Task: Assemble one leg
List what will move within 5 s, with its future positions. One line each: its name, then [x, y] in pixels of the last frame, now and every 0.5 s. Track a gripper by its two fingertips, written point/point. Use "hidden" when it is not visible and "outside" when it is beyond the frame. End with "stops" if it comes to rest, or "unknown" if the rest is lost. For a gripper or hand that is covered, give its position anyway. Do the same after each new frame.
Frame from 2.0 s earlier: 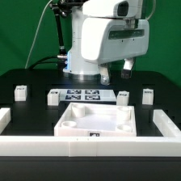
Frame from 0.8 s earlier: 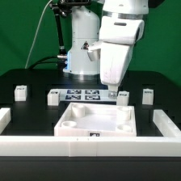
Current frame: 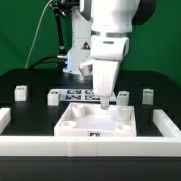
white square tabletop: [97, 121] [97, 121] [97, 122] [96, 123] [99, 123] [119, 124] [126, 124] stops
gripper: [105, 105]/[108, 95] [101, 119]/[104, 108] [102, 116]/[103, 111] [103, 114]/[103, 112] [105, 114]/[105, 113] [127, 115]/[126, 114] [128, 116]/[128, 115] [129, 121]/[126, 110] [130, 121]/[126, 109] [130, 93]/[129, 86] [126, 94]/[132, 87]

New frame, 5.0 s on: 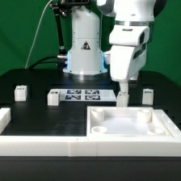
white table leg: [148, 96] [148, 96] [148, 96] [148, 96] [148, 96] [148, 96] [148, 96] [148, 96] [147, 96] [146, 96] [144, 84]
gripper: [126, 94]/[132, 87] [123, 94]/[143, 90] [133, 92]/[157, 90] [136, 91]/[160, 90] [138, 89]/[162, 89] [140, 88]/[163, 88] [139, 88]/[161, 89] [135, 95]/[157, 97] [136, 95]/[155, 97] [141, 96]/[150, 96] [138, 88]/[148, 89]

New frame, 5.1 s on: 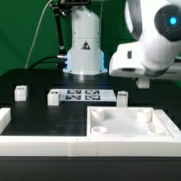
white table leg: [143, 81] [140, 75] [137, 69] [134, 65] [130, 61] [134, 63] [139, 68] [153, 80] [154, 83] [159, 94] [159, 103]
gripper: [138, 82]/[148, 82] [140, 73]/[150, 73] [133, 71]/[144, 71] [129, 63]/[140, 63] [124, 61]/[136, 60] [129, 61]/[141, 60] [131, 67]/[143, 66] [144, 80]/[157, 79] [145, 82]/[158, 81] [149, 91]/[162, 90] [152, 105]/[165, 103]

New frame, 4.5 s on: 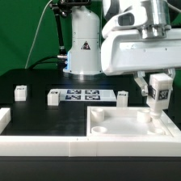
white table leg: [159, 94] [159, 103] [160, 111] [160, 114] [158, 113] stops
gripper: [149, 91]/[162, 90] [152, 105]/[165, 103] [150, 110]/[163, 108] [152, 114]/[165, 113] [147, 115]/[169, 112] [143, 115]/[173, 112] [142, 100]/[172, 97] [143, 104]/[173, 100] [143, 105]/[172, 100] [151, 104]/[165, 102] [150, 104]/[166, 104]

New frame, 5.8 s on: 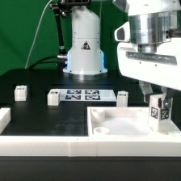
white square tabletop: [128, 125] [128, 125] [128, 125] [128, 125] [126, 125] [123, 124] [127, 124] stops
white table leg: [160, 115] [160, 115] [160, 115] [158, 115] [156, 115] [153, 115] [157, 115] [159, 116] stops
gripper: [152, 103]/[162, 107] [150, 102]/[169, 108] [148, 104]/outside [146, 107]/[179, 105] [137, 110]/[163, 106] [143, 109]/[158, 107] [150, 109]/[165, 109] [155, 108]/[166, 111] [158, 108]/[166, 112] [149, 106]/[177, 112] [144, 107]/[179, 108]

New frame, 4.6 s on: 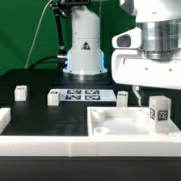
gripper: [147, 106]/[178, 111] [144, 107]/[179, 107] [147, 108]/[174, 105] [152, 107]/[167, 106] [151, 107]/[166, 108] [154, 106]/[164, 110] [157, 105]/[161, 110] [153, 103]/[167, 112] [148, 104]/[178, 110] [144, 106]/[179, 107] [151, 107]/[171, 107]

